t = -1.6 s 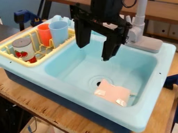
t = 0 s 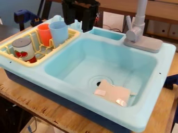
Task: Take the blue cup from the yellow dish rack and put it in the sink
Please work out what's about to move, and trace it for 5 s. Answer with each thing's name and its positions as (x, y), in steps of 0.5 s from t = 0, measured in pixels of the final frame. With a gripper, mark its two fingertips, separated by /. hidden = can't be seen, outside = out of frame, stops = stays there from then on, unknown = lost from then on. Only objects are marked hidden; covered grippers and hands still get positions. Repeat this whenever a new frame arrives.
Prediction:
blue cup: (60, 34) (60, 34) (60, 34) (60, 34) (60, 34) (61, 29) (64, 20) (87, 30) (93, 46) (90, 55) (88, 57)
black robot gripper: (69, 24)/(86, 32) (66, 24)/(83, 31) (63, 24)/(80, 31) (58, 25)/(74, 32) (59, 28)/(71, 35) (63, 23)/(70, 29) (65, 14)/(71, 20) (88, 25)/(93, 31) (94, 41)/(99, 46) (93, 50)/(97, 56) (90, 49)/(97, 55)

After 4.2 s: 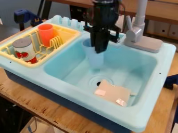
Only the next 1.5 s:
blue cup: (94, 53) (89, 56) (88, 57) (86, 57)
black robot gripper: (95, 47)/(100, 53) (92, 51)/(97, 56) (89, 48)/(98, 54) (85, 46)/(99, 51)

